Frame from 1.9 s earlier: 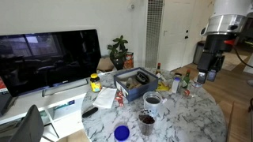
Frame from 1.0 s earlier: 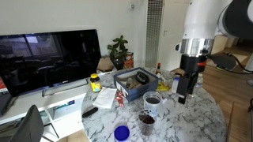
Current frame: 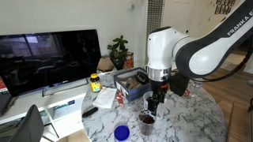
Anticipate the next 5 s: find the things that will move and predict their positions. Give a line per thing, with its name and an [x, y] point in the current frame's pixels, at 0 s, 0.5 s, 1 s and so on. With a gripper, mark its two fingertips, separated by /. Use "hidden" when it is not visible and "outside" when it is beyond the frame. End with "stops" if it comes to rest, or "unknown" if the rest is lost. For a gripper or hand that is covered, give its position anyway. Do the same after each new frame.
clear plastic cup with dark grounds: [152, 103] [152, 103] [152, 103] [152, 103] [151, 104] [150, 104] [146, 105] [144, 106] stops
gripper: [161, 103]/[154, 114] [159, 105]/[151, 116] [161, 99]/[153, 107] [166, 94]/[155, 96] [164, 98]/[155, 100] [156, 104]/[154, 104] [153, 104]/[149, 104] [155, 98]/[144, 99] [155, 101]/[145, 107] [155, 111]/[150, 119] [152, 114]/[148, 121]

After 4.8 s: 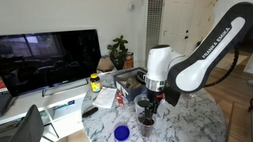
gripper: [154, 113]/[149, 121] [150, 116]/[146, 122] [150, 118]/[146, 124] [149, 119]/[145, 126] [148, 122]/[146, 126] [146, 122]/[146, 123] [147, 119]/[146, 120] [151, 116]/[150, 117] [153, 103]/[152, 104] [160, 87]/[159, 88] [158, 92]/[157, 92]

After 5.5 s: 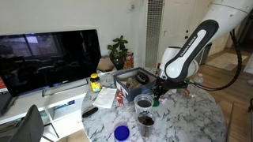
green round lid: [154, 103] [154, 103] [154, 103] [154, 103] [154, 103] [158, 106] [161, 108] stops
gripper: [157, 99]/[156, 100] [157, 98]/[156, 98] [157, 101]/[156, 102] [155, 103]/[154, 103] [156, 105]/[154, 105] [160, 108]/[158, 108] [165, 111]/[163, 112] [165, 109]/[161, 110] [167, 104]/[157, 107] [170, 102]/[159, 105] [170, 101]/[162, 103]

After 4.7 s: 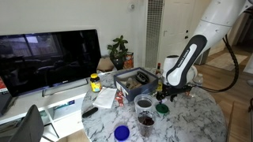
green round lid: [162, 109] [162, 108] [162, 109] [162, 110] [162, 110] [162, 110] [162, 110] [162, 109] [161, 109] [161, 108] [162, 103]
gripper: [171, 101]/[161, 104] [169, 103]/[164, 104] [167, 105]/[164, 106] [167, 106]/[163, 107] [168, 106]/[164, 107] [172, 107]/[165, 108] [172, 110]/[167, 111] [170, 109]/[166, 109] [168, 109]/[167, 109] [168, 109]/[167, 109] [168, 103]/[167, 103]

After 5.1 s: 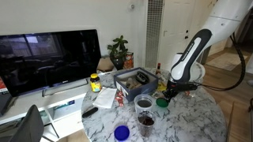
green round lid: [162, 103] [164, 97] [164, 96] [160, 93] [160, 93] [158, 92] [152, 92] [149, 94] [147, 94] [145, 93] [144, 92]
gripper: [168, 102]/[168, 102] [170, 95]/[169, 96] [169, 93]/[169, 94] [165, 90]/[164, 91] [164, 88]/[164, 88] [161, 87]/[161, 88] [156, 88]/[156, 88] [153, 89]/[153, 89] [151, 89]/[151, 89] [150, 87]/[149, 88] [148, 86]/[147, 87]

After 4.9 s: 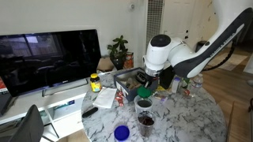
green round lid: [144, 92] [143, 91] [143, 91] [143, 92] [143, 93] [142, 92] [141, 92] [139, 92] stops
gripper: [148, 86]/[148, 87] [148, 86]/[147, 87] [147, 85]/[147, 86] [148, 87]/[147, 88] [146, 87]/[146, 88] [144, 85]/[143, 86] [142, 85]/[142, 86] [142, 86]/[142, 86] [140, 87]/[140, 88] stops

